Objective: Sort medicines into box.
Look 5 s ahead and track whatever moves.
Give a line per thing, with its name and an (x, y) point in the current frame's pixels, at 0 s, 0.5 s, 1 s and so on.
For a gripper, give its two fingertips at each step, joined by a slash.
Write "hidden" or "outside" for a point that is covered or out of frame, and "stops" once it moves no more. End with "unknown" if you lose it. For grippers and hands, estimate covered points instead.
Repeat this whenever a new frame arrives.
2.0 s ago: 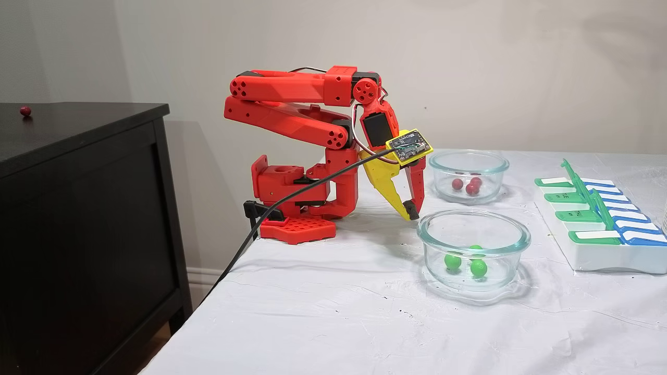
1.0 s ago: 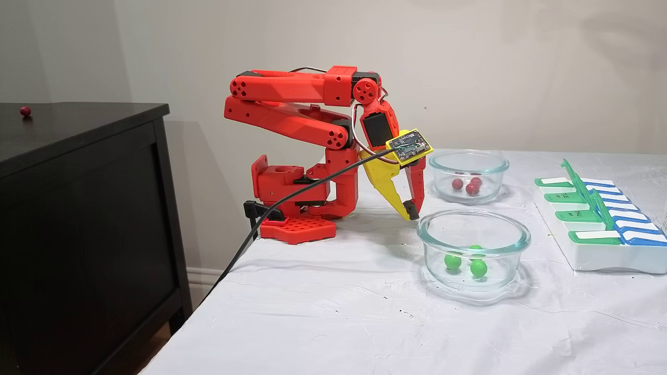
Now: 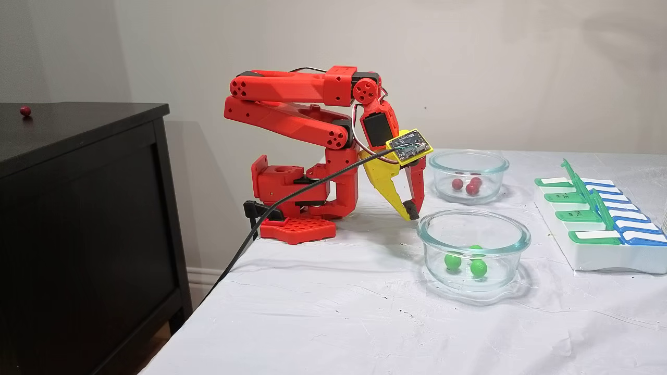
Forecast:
yellow and red gripper: (407, 221)/(415, 218) (407, 221)/(415, 218) (407, 221)/(415, 218) (407, 221)/(414, 218) (445, 162)/(452, 157) (459, 129)/(466, 125) (459, 136)/(467, 132) (458, 150)/(466, 147) (456, 165)/(466, 161) (455, 170)/(466, 166) (453, 175)/(466, 170)

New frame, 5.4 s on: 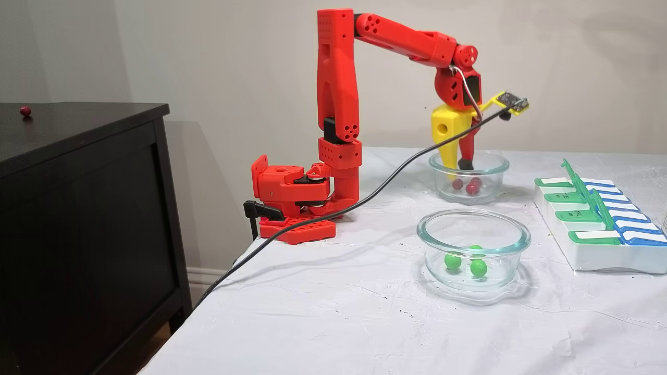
red ball: (457, 184) (457, 184) (457, 184) (498, 134) (539, 179) hidden hidden hidden hidden hidden hidden
yellow and red gripper: (452, 179)/(466, 173) (452, 186)/(464, 180) (452, 193)/(462, 187) (492, 142)/(504, 136) (533, 186)/(548, 182) (542, 191)/(564, 182) (540, 190)/(566, 178) (494, 171)/(509, 165) (463, 161)/(476, 158) (461, 169)/(483, 163) (462, 180)/(486, 173)

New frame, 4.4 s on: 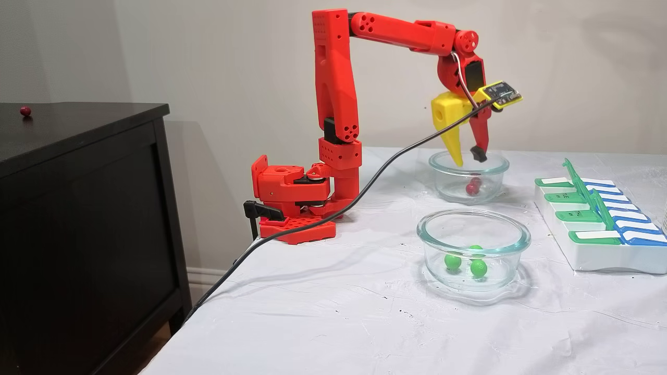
red ball: (476, 183) (476, 183) (474, 183) (470, 178) (488, 160) (536, 156) (558, 174) (556, 176) (569, 172) (560, 164) (553, 162)
yellow and red gripper: (461, 167)/(482, 161) (462, 178)/(487, 171) (463, 186)/(482, 179) (462, 184)/(476, 179) (480, 165)/(494, 161) (529, 162)/(545, 157) (550, 181)/(567, 175) (548, 183)/(565, 177) (561, 180)/(577, 173) (552, 172)/(569, 165) (545, 170)/(561, 164)

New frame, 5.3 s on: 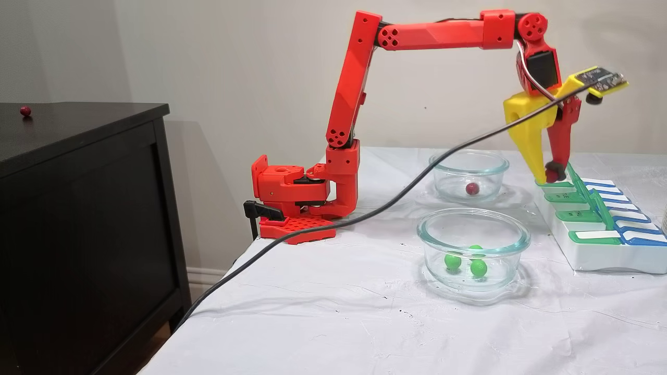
red ball: (551, 176) (564, 187) (569, 185) hidden hidden hidden hidden hidden hidden hidden hidden
red ball: (472, 189) (472, 189) (472, 189) (472, 189) (472, 189) (472, 189) (471, 188) (467, 186) (464, 184) (507, 134) (547, 168)
yellow and red gripper: (543, 184)/(558, 177) (555, 196)/(571, 189) (557, 194)/(576, 186) (527, 181)/(544, 174) (477, 164)/(490, 160) (458, 174)/(480, 170) (457, 181)/(479, 177) (457, 184)/(476, 180) (456, 187)/(472, 184) (500, 139)/(516, 133) (539, 173)/(556, 167)

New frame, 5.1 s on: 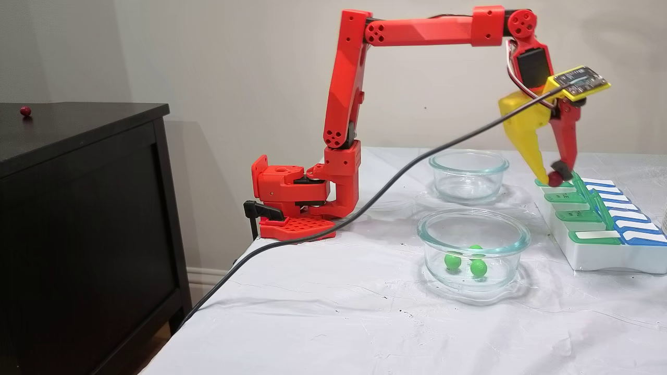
red ball: (554, 179) (572, 199) (579, 212) (580, 216) hidden hidden hidden hidden hidden hidden hidden
yellow and red gripper: (546, 184)/(564, 178) (563, 205)/(582, 198) (570, 215)/(590, 209) (565, 212)/(582, 208) (532, 200)/(543, 198) (481, 188)/(492, 186) (461, 207)/(479, 206) (457, 222)/(487, 219) (455, 232)/(487, 229) (462, 237)/(493, 235) (460, 246)/(492, 244)

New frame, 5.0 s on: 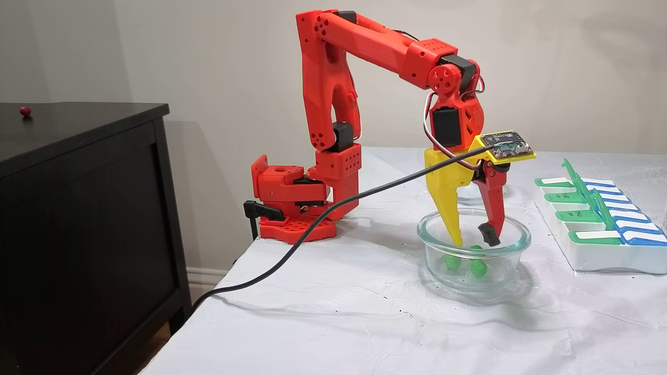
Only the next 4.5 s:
green ball: (475, 252) (470, 252) (467, 249) (473, 235) (517, 173) (540, 164) (546, 164) hidden hidden hidden
yellow and red gripper: (460, 246)/(492, 244) (459, 253)/(483, 251) (455, 251)/(477, 249) (462, 239)/(482, 236) (509, 184)/(527, 175) (534, 175)/(550, 164) (540, 174)/(556, 164) (543, 181)/(562, 167) (546, 189)/(569, 171) (514, 181)/(525, 174)

